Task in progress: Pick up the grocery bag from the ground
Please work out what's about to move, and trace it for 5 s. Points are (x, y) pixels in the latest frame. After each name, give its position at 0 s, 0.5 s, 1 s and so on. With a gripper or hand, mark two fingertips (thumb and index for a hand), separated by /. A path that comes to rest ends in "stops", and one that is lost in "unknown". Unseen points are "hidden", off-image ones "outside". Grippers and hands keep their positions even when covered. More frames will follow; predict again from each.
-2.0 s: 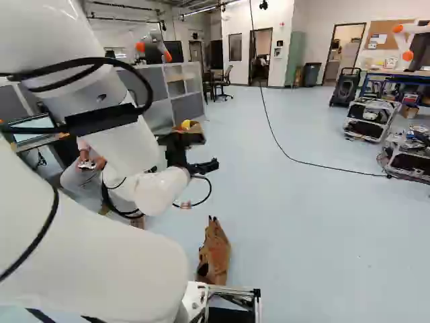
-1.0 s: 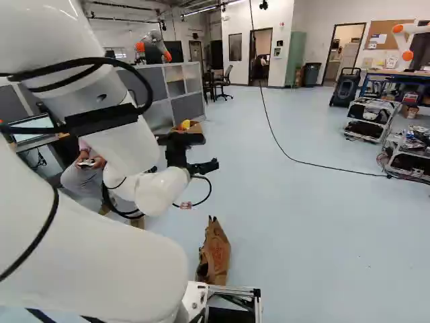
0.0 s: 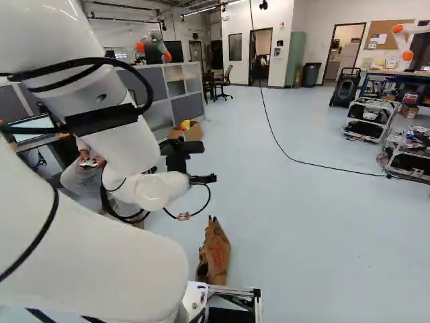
black robot gripper: (167, 177)/(215, 177) (168, 185)/(215, 187) (172, 193)/(216, 197) (177, 202)/(218, 206) (181, 211)/(218, 214) (183, 218)/(219, 221) (186, 225)/(220, 228) (188, 232)/(220, 235) (189, 240)/(221, 242) (194, 245)/(217, 247) (201, 247)/(210, 248)

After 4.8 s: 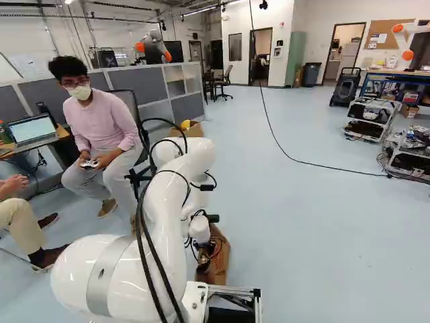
brown paper grocery bag: (214, 255) (212, 256) (209, 255) (207, 251) (206, 245) (205, 237) (204, 229) (203, 221) (203, 214) (203, 207) (203, 193)
black robot gripper: (200, 247)/(210, 248) (202, 247)/(209, 248) (204, 245)/(209, 245) (204, 238)/(209, 239) (203, 231)/(207, 232) (201, 223)/(206, 224) (200, 216)/(205, 216) (199, 210)/(204, 210) (198, 204)/(203, 205) (198, 199)/(203, 200) (198, 189)/(203, 190)

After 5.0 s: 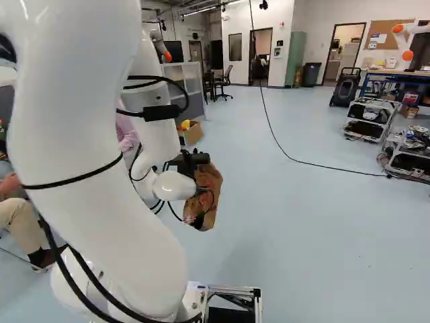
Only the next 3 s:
brown paper grocery bag: (203, 193) (204, 177) (204, 167) (204, 163) stops
black robot gripper: (198, 189)/(203, 190) (198, 177)/(203, 178) (197, 168)/(202, 168) (196, 164)/(202, 164) stops
operator's left hand (as seen in image): outside outside (82, 160)/(77, 166) (80, 160)/(75, 166) (74, 155)/(67, 161) (75, 155)/(69, 161) (77, 155)/(71, 159)
operator's right hand (as seen in image): outside (95, 159)/(94, 168) (91, 160)/(89, 170) stops

